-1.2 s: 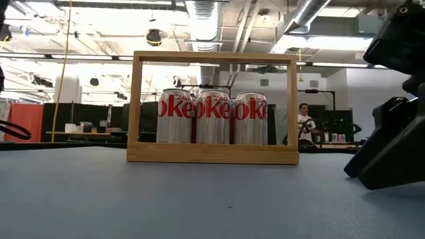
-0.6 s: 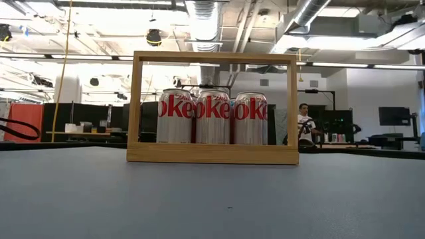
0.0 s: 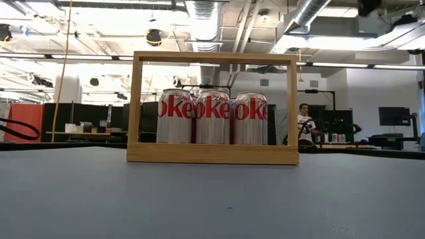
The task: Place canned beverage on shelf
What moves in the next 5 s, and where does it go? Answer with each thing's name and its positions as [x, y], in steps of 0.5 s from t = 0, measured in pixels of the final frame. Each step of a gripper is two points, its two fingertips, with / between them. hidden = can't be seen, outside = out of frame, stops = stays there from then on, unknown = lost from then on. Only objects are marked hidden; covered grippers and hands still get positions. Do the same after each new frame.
robot's left gripper: outside outside [103, 28]/outside [107, 36]/outside outside outside [12, 26]/outside stops
robot's right gripper: outside [371, 0]/[347, 30] [358, 43]/[343, 65] [354, 55]/[341, 74] [353, 54]/[341, 76] [351, 65]/[339, 77] [350, 73]/[339, 83] stops

